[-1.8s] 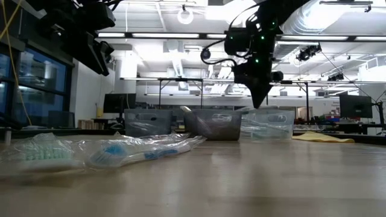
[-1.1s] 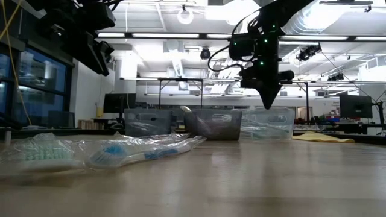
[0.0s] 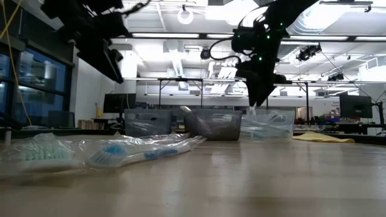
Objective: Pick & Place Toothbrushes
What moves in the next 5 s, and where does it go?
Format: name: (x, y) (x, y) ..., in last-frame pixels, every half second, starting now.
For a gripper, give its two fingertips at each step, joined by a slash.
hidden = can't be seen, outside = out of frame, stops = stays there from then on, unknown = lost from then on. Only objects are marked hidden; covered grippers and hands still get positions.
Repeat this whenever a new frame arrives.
wrapped orange toothbrush: (151, 139) (151, 139) (151, 139) (149, 139) (145, 129) (146, 116) (149, 103) (153, 91) (162, 93) (194, 95) (206, 105)
robot's left gripper: (121, 82)/(116, 80) (140, 122)/(140, 119) (153, 132)/(156, 133) (152, 144)/(155, 145) (146, 144)/(146, 144) (167, 97)/(167, 97) (171, 90)/(170, 90) (164, 88)/(164, 88) (166, 87)/(165, 88) (143, 66)/(139, 69) (131, 72)/(128, 75)
robot's right gripper: (252, 107)/(258, 107) (255, 81)/(265, 82) (253, 74)/(262, 75) (253, 70)/(262, 71) (237, 73)/(246, 75) (213, 69)/(220, 76) (196, 66)/(199, 69) (184, 82)/(187, 81) (188, 84)/(188, 84) (213, 88)/(213, 88) (218, 101)/(219, 101)

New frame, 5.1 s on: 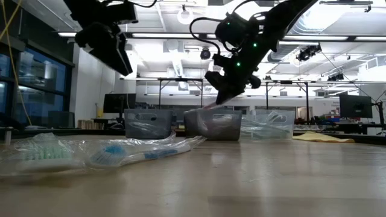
robot's left gripper: (131, 73)/(128, 75) (133, 72)/(130, 74) (133, 72)/(129, 75) (132, 72)/(129, 75) (132, 72)/(129, 75) (132, 72)/(129, 75) (132, 73)/(129, 75) (125, 78)/(119, 79) (79, 109)/(53, 105) (63, 129)/(31, 125) (56, 148)/(30, 149)
robot's right gripper: (218, 103)/(218, 103) (217, 109)/(219, 108) (219, 94)/(232, 94) (234, 109)/(243, 109) (233, 119)/(240, 119) (238, 118)/(238, 118) (246, 121)/(246, 121) (238, 103)/(247, 104) (242, 81)/(252, 84) (239, 70)/(248, 73) (240, 66)/(248, 70)

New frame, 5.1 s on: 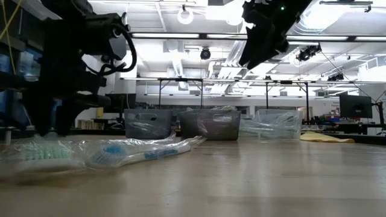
wrapped green toothbrush: (43, 146) (60, 130) (118, 99) (147, 86) (150, 87) (151, 88) (169, 89) (227, 85) (260, 105) (257, 115) (262, 119)
wrapped orange toothbrush: (160, 142) (178, 140) (184, 139) stops
wrapped green toothbrush: (35, 159) (85, 157) (101, 157) stops
wrapped blue toothbrush: (142, 153) (159, 152) (164, 152) stops
robot's left gripper: (52, 147)/(39, 147) (25, 141)/(23, 141) (101, 107)/(100, 107) (125, 98)/(124, 98) (126, 97)/(125, 98) (124, 98)/(124, 98) (127, 92)/(117, 95) (122, 74)/(111, 76) stops
robot's right gripper: (240, 65)/(248, 69) (246, 59)/(253, 65) (211, 55)/(219, 62) (177, 60)/(188, 67) (169, 75)/(179, 79) (171, 80)/(172, 81) (180, 87)/(180, 87) (248, 72)/(248, 72) (273, 98)/(273, 98) (262, 108)/(262, 108) (262, 110)/(268, 106)

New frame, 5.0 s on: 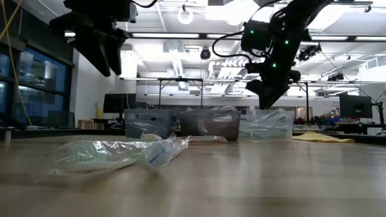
wrapped orange toothbrush: (184, 139) (184, 139) (184, 139) (185, 139) (188, 140) (192, 141) (193, 133) (199, 122) (200, 118) (202, 115) (207, 106)
robot's left gripper: (119, 75)/(110, 76) (132, 91)/(124, 93) (151, 107)/(148, 109) (156, 131)/(154, 137) (155, 136)/(152, 143) (155, 144)/(154, 146) (155, 137)/(155, 137) (165, 116)/(164, 116) (164, 115)/(164, 115) (165, 114)/(164, 115) (142, 95)/(138, 102)
robot's right gripper: (262, 110)/(268, 107) (258, 76)/(266, 75) (254, 56)/(261, 58) (249, 58)/(256, 60) (245, 59)/(252, 61) (244, 57)/(251, 60) (233, 69)/(236, 72) (218, 114)/(219, 107) (219, 125)/(221, 117) (221, 125)/(221, 124) (229, 98)/(229, 98)

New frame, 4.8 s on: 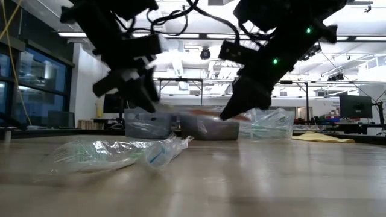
wrapped orange toothbrush: (203, 113) (213, 96) (212, 96) (209, 101) (207, 109) stops
wrapped green toothbrush: (101, 157) (101, 157) (101, 157) (101, 157) (101, 157) (101, 157) (101, 157) (103, 157) (104, 156) (117, 133) (130, 111)
wrapped blue toothbrush: (164, 152) (164, 152) (164, 152) (164, 152) (164, 152) (164, 152) (164, 152) (164, 152) (163, 152) (175, 152) (187, 152)
robot's left gripper: (158, 104)/(154, 112) (127, 94)/(123, 100) (126, 95)/(122, 100) (126, 95)/(123, 100) (125, 95)/(122, 101) (132, 96)/(125, 100) (141, 94)/(119, 96) (154, 111)/(125, 120) (157, 128)/(124, 142) (140, 148)/(114, 158) (127, 156)/(125, 157)
robot's right gripper: (223, 118)/(223, 118) (228, 93)/(229, 93) (223, 103)/(224, 103) (220, 103)/(221, 103) (218, 113)/(222, 113) (222, 86)/(229, 89) (233, 61)/(237, 68) (251, 25)/(253, 40) (250, 17)/(253, 36) (247, 31)/(251, 49) (246, 30)/(250, 48)

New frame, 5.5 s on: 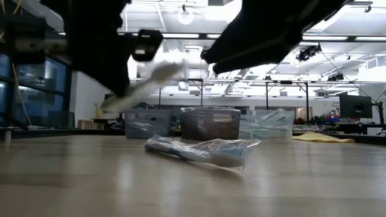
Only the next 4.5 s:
wrapped green toothbrush: (142, 88) (156, 77) (166, 60) (170, 53) (172, 52) (213, 48) (233, 68) (246, 95) (251, 100) (252, 111)
robot's left gripper: (128, 94)/(128, 95) (147, 85)/(147, 85) (169, 47)/(169, 48) (172, 42)/(172, 42) (169, 46)/(169, 46) (149, 45)/(143, 49) (131, 62)/(125, 65) (128, 69)/(123, 72) stops
robot's right gripper: (210, 60)/(217, 70) (193, 46)/(201, 53) (185, 28)/(199, 38) (175, 10)/(185, 18) (179, 14)/(180, 14) (212, 20)/(212, 21) (245, 64)/(246, 64) (250, 78)/(251, 78) (251, 87)/(252, 88) (245, 81)/(254, 85)

